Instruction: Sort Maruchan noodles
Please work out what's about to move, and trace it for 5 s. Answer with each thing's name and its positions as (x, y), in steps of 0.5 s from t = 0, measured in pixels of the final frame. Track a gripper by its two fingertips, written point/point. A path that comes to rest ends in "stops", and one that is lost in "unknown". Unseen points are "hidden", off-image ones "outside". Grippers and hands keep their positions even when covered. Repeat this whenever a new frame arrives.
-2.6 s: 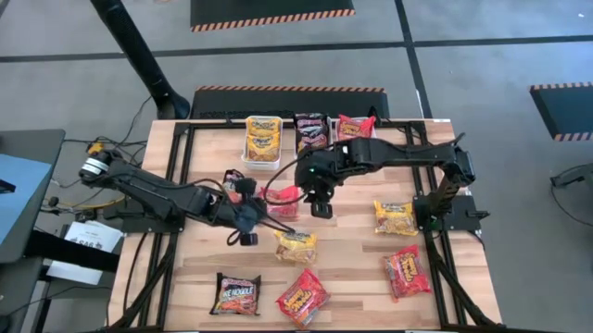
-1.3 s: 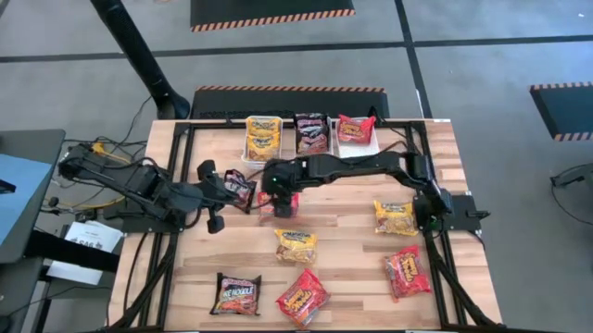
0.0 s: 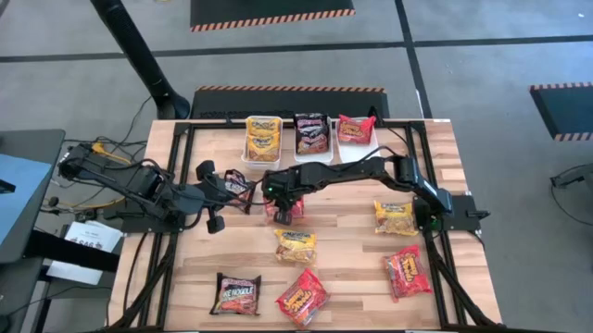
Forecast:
red noodle packet: (284, 205) (304, 190) (328, 161) (350, 143) (356, 137) (357, 138) (357, 138) stops
robot's right gripper: (283, 206)/(283, 205) (296, 194)/(296, 194) (330, 151)/(330, 151) (353, 135)/(353, 135) (351, 130)/(351, 130) (351, 131)/(353, 126) (350, 132)/(354, 122) (349, 136)/(353, 126) (352, 145)/(355, 135) (366, 174)/(370, 164) (381, 191)/(386, 181)

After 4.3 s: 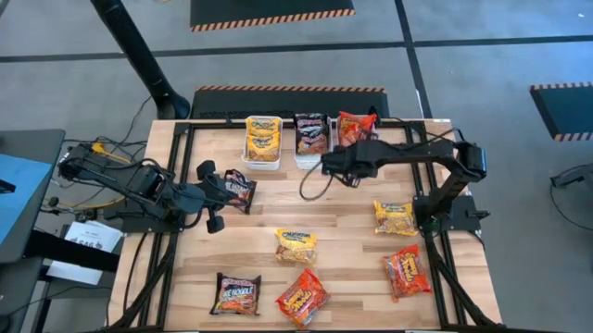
yellow noodle packet: (395, 218) (395, 218) (395, 218) (395, 218) (395, 218) (395, 219) (396, 219) (394, 219) (389, 218) (384, 217) (356, 204)
robot's left gripper: (239, 196)/(239, 196) (239, 200)/(239, 200) (238, 200)/(238, 200) (238, 200)/(238, 200) (238, 200)/(238, 200) (238, 200)/(238, 200) (236, 200)/(236, 200) (235, 200)/(235, 200) (234, 203)/(234, 203) (228, 198)/(231, 207) (241, 186)/(246, 195)
robot's right gripper: (357, 158)/(361, 148) (375, 189)/(379, 178) (393, 193)/(402, 184) (402, 211)/(414, 203) (394, 218)/(408, 212) (390, 220)/(404, 216) (390, 222)/(405, 219) (390, 226)/(398, 224) (393, 221)/(393, 221) (388, 223)/(388, 223) (362, 216)/(362, 216)

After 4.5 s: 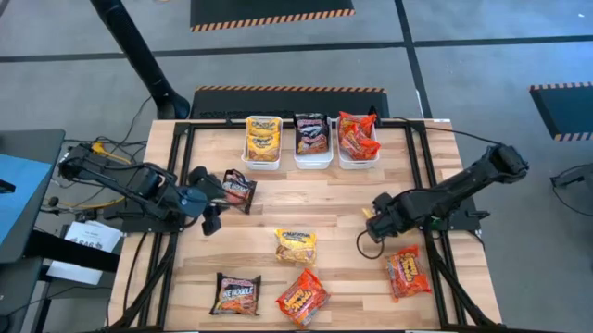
yellow noodle packet: (384, 217) (356, 204) (327, 191) (299, 178) (300, 177) (300, 177) (300, 177) (300, 177) (300, 177) (297, 175) (276, 162)
robot's left gripper: (228, 198)/(231, 207) (241, 186)/(246, 195) (250, 166)/(256, 173) (263, 168)/(269, 175) (276, 169)/(281, 176) (279, 173)/(284, 180) (284, 182)/(288, 189) (288, 185)/(290, 189) (289, 185)/(289, 185) (284, 178)/(284, 178) (270, 159)/(270, 159)
robot's right gripper: (388, 223)/(388, 223) (362, 216)/(362, 216) (329, 197)/(329, 197) (306, 182)/(306, 181) (302, 178)/(302, 178) (302, 179)/(302, 179) (299, 181)/(299, 181) (296, 181)/(297, 180) (296, 183)/(297, 181) (297, 185)/(302, 173) (310, 177)/(317, 163)

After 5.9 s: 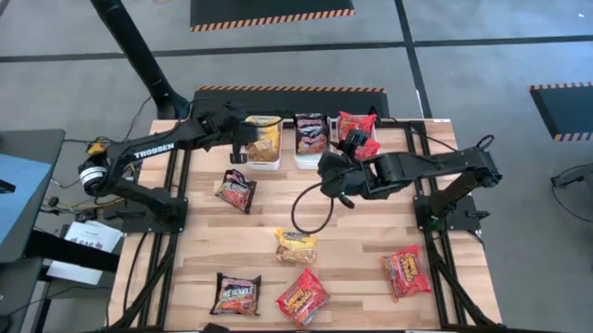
robot's left gripper: (252, 132)/(252, 132) (254, 133)/(254, 133) (255, 131)/(256, 136) (261, 138)/(262, 144) (265, 147)/(266, 152) (261, 157)/(262, 162) (263, 146)/(264, 151) (265, 148)/(266, 153) (257, 138)/(258, 144) (258, 133)/(259, 138) (253, 122)/(254, 128)

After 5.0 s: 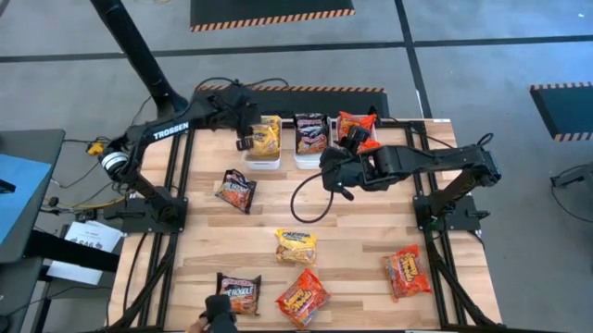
robot's left gripper: (253, 122)/(254, 128) (251, 126)/(252, 131) (250, 130)/(251, 135) (251, 136)/(251, 137) (252, 153)/(252, 153) (252, 142)/(252, 142) (252, 139)/(253, 145) (249, 130)/(251, 136) (254, 151)/(256, 157) (259, 186)/(258, 193) (259, 213)/(258, 220)
robot's right gripper: (327, 154)/(334, 140) (327, 154)/(334, 140) (327, 154)/(334, 140) (327, 154)/(334, 140) (327, 154)/(334, 140) (327, 153)/(334, 139) (327, 153)/(334, 139) (326, 167)/(331, 152) (323, 194)/(327, 178) (319, 251)/(317, 234) (312, 292)/(307, 274)

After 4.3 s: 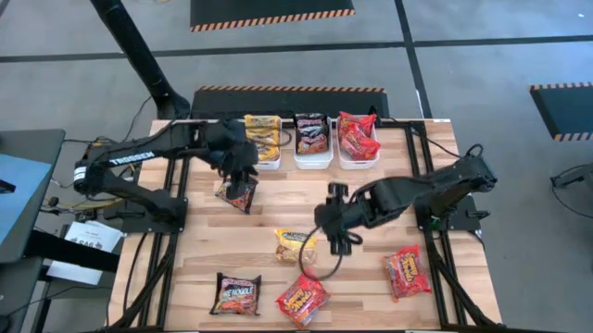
red noodle packet: (303, 298) (303, 298) (303, 298) (303, 298) (302, 299) (299, 301) (296, 304) (304, 296) (320, 255) (344, 196) (357, 153)
robot's left gripper: (258, 174)/(258, 181) (257, 206)/(256, 213) (260, 218)/(260, 225) (261, 218)/(261, 225) (262, 216)/(262, 223) (261, 216)/(262, 223) (261, 216)/(262, 223) (261, 216)/(262, 223) (261, 215)/(262, 222) (260, 214)/(260, 221) (261, 207)/(261, 215)
robot's right gripper: (321, 233)/(321, 215) (315, 281)/(311, 263) (311, 309)/(305, 291) (309, 316)/(302, 299) (307, 307)/(301, 291) (306, 305)/(303, 290) (303, 301)/(302, 300) (307, 300)/(307, 299) (321, 254)/(321, 254) (342, 196)/(342, 196) (365, 151)/(365, 150)

